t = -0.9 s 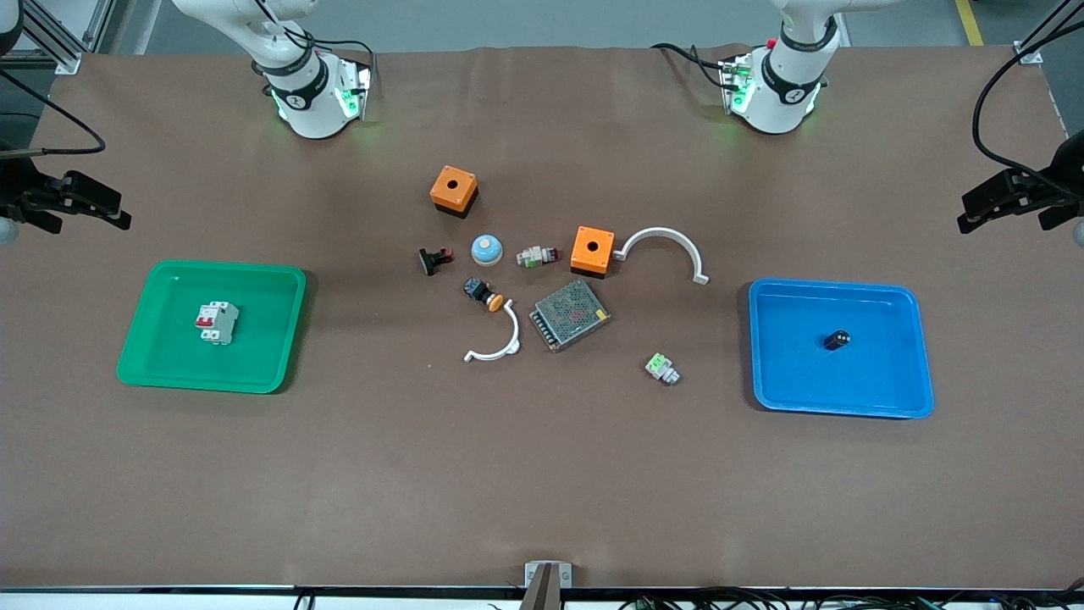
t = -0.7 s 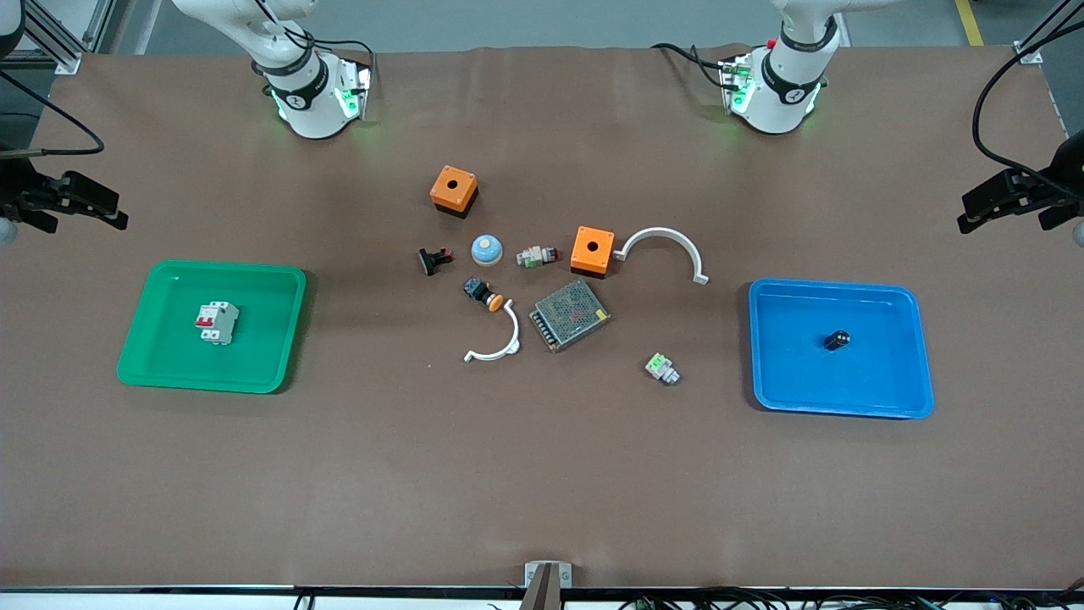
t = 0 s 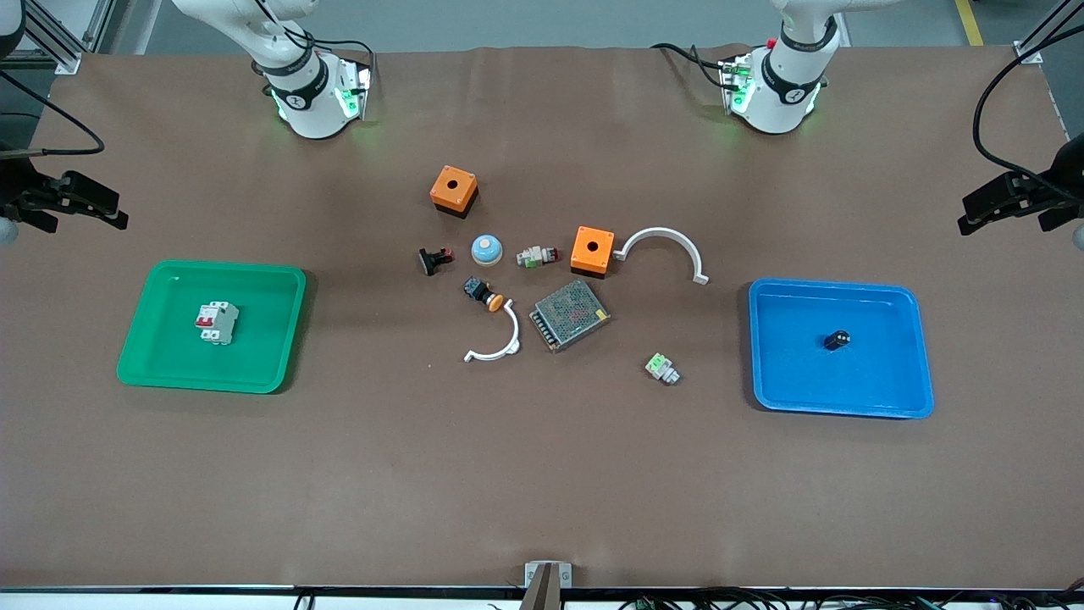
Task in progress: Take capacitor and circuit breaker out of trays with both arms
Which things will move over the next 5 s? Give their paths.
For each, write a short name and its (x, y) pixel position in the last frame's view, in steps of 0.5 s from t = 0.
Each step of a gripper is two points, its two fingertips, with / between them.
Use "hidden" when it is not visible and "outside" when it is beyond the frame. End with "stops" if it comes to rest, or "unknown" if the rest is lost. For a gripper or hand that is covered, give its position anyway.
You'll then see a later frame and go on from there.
white and red circuit breaker: (217, 322) (217, 322) (217, 322) (217, 322) (217, 322) (221, 325) (251, 334) (358, 342) (424, 344) (437, 339) (437, 337)
small black capacitor: (837, 341) (837, 341) (837, 341) (837, 341) (837, 341) (837, 341) (837, 341) (837, 340) (836, 336) (726, 296) (653, 286)
robot's left gripper: (963, 229)/(1037, 226) (927, 275)/(989, 270) (862, 310)/(914, 307) (831, 338)/(877, 335) (814, 338)/(858, 336) (813, 336)/(851, 335) (823, 339)/(852, 337) (829, 341)/(845, 340) (831, 336)/(848, 334) (720, 295)/(738, 291) (650, 288)/(666, 284)
robot's right gripper: (59, 227)/(123, 223) (67, 248)/(129, 246) (113, 326)/(165, 329) (170, 330)/(214, 335) (198, 327)/(233, 329) (208, 323)/(225, 323) (241, 338)/(261, 337) (351, 344)/(370, 343) (418, 344)/(436, 346) (431, 339)/(449, 341) (412, 348)/(448, 356)

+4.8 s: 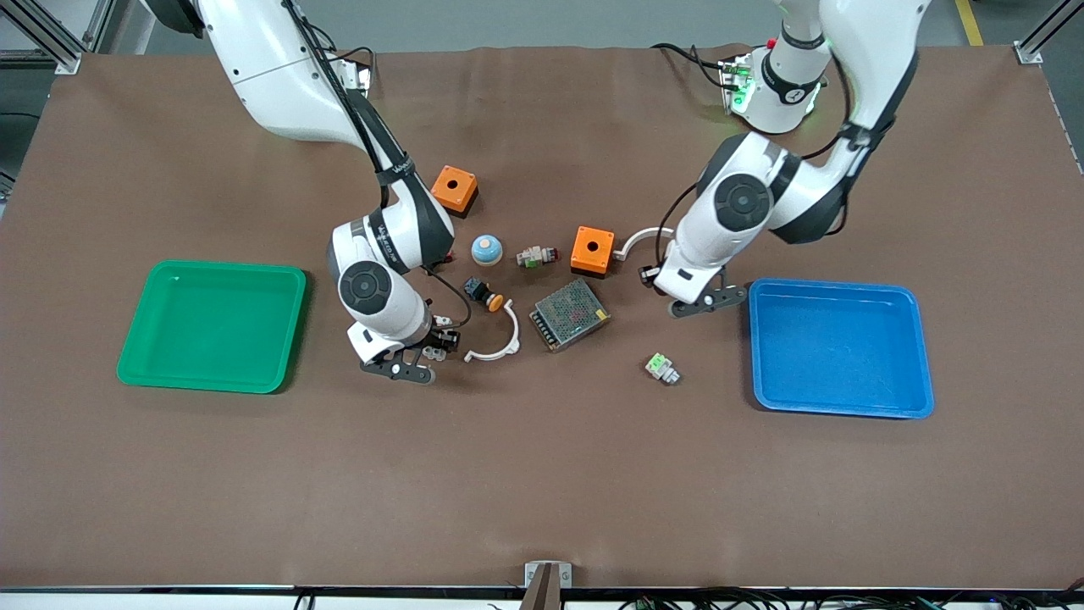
robot's left gripper: (655, 285)/(671, 281) (648, 295)/(663, 292) (646, 296)/(661, 293) (643, 305)/(678, 296) (694, 288)/(747, 274) (803, 263)/(864, 251) (888, 246)/(954, 239) (965, 219)/(1036, 213) (955, 212)/(1029, 208) stops
robot's right gripper: (422, 343)/(449, 348) (349, 366)/(396, 374) (181, 340)/(235, 342) (125, 320)/(181, 322) (84, 314)/(137, 320) (80, 306)/(138, 310) (79, 271)/(140, 273) (79, 247)/(139, 248) (78, 237)/(138, 238) (70, 230)/(131, 231) (68, 233)/(131, 231)

